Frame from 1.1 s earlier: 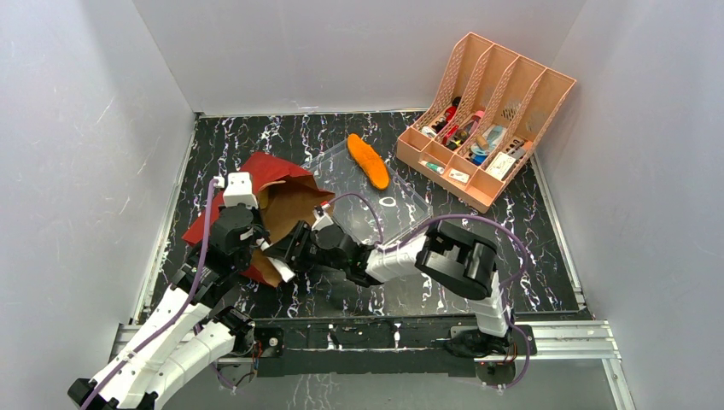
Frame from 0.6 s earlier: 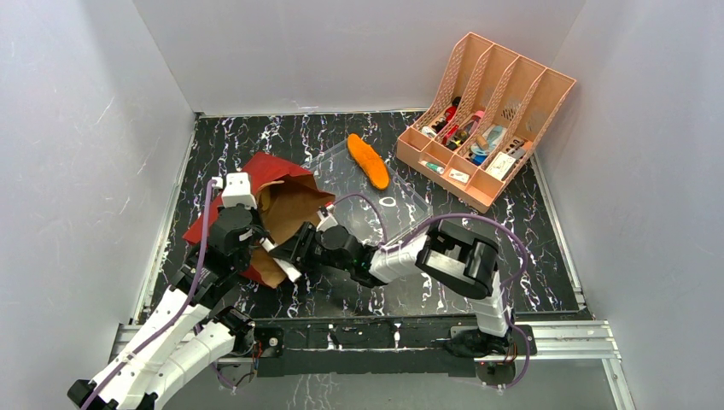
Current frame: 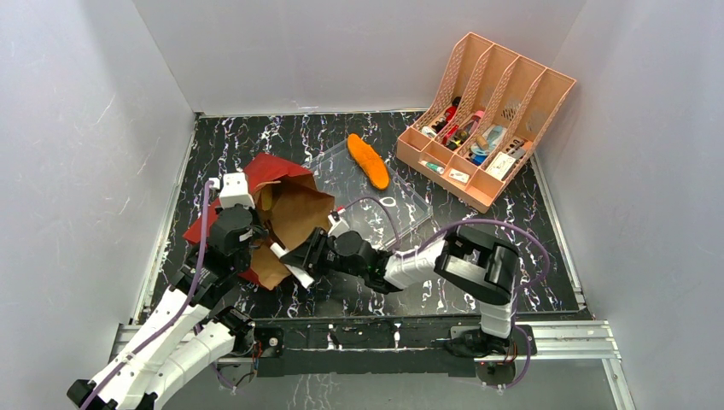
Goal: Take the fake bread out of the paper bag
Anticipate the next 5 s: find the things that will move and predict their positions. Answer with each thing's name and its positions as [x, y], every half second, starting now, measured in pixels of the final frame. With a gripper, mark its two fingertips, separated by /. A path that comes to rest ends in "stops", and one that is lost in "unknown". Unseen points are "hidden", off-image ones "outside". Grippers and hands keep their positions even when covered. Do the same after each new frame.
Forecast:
metal tongs with white handle: [279, 249] [277, 253] [271, 255] [277, 255] [301, 251] [340, 241] [366, 230] [357, 211] [351, 198] stops
brown fake croissant: hidden hidden hidden hidden [275, 212] [315, 191] [343, 176] [340, 172] [337, 169] stops
robot's left gripper: [252, 208]/[252, 208] [251, 208]/[251, 208] [252, 208]/[252, 208] [251, 208]/[251, 208] [244, 206]/[244, 206] [236, 201]/[236, 201] [232, 205]/[232, 205] [236, 205]/[236, 205] stops
robot's right gripper: [281, 261]/[287, 264] [276, 265]/[282, 267] [271, 265]/[274, 267] [277, 265]/[282, 266] [300, 265]/[305, 266] [347, 265]/[351, 265] [372, 252]/[378, 253] [359, 226]/[367, 227] [350, 206]/[357, 208] stops

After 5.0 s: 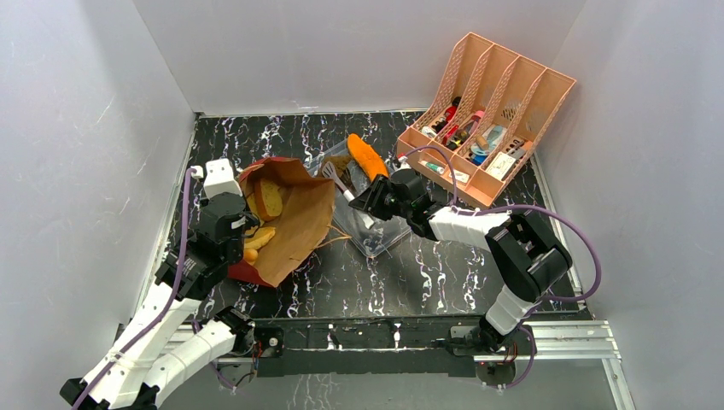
metal tongs with white handle: [350, 197] [344, 217] [343, 222] [346, 222] [346, 223] [346, 223] [351, 224] [360, 223] [371, 222] [365, 236] [340, 262]
robot's right gripper: [352, 203]/[357, 206] [348, 202]/[360, 208] [349, 202]/[362, 207] [333, 224]/[349, 224] [332, 226]/[350, 225] [336, 228]/[357, 223] [344, 226]/[354, 224] [347, 225]/[356, 223] [367, 228]/[376, 228] [366, 242]/[375, 240] [331, 290]/[340, 285]

